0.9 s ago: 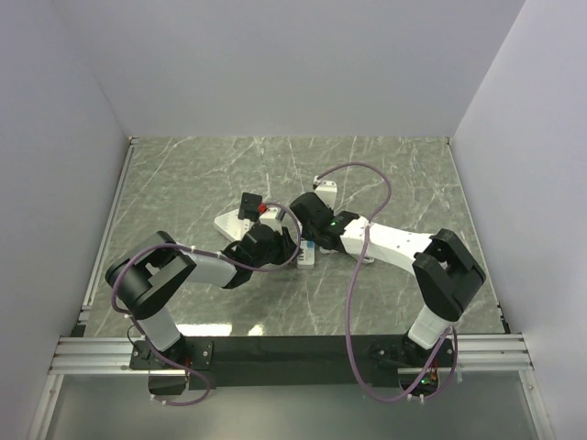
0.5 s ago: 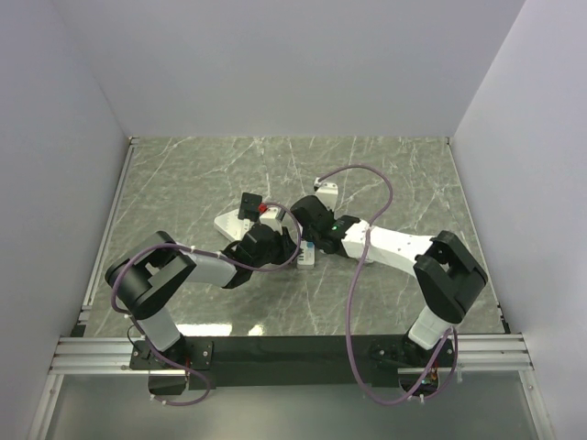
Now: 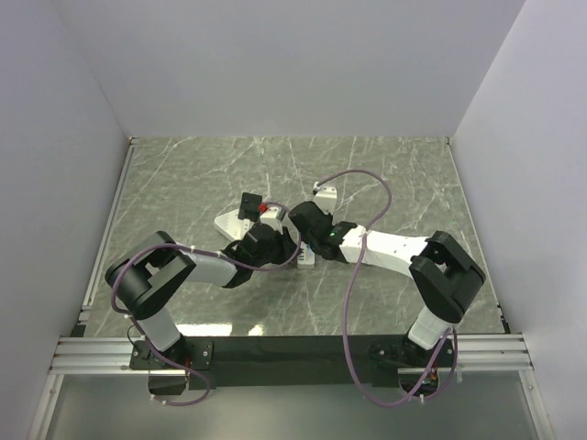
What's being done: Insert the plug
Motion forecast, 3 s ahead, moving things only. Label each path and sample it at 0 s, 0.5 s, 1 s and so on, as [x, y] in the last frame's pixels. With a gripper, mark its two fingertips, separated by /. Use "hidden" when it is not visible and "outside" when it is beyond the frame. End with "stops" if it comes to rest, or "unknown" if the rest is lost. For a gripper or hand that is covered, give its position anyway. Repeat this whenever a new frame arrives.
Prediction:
robot's left gripper: [297, 250]/[300, 250] [298, 250]/[300, 250] [297, 249]/[300, 249] [278, 248]/[300, 250] [255, 221]/[283, 223] [171, 194]/[200, 181] [158, 196]/[187, 181]
robot's right gripper: [309, 235]/[314, 235] [309, 234]/[314, 235] [304, 234]/[313, 235] [305, 247]/[333, 246] [340, 204]/[368, 208] [373, 184]/[401, 191] [382, 189]/[409, 196]

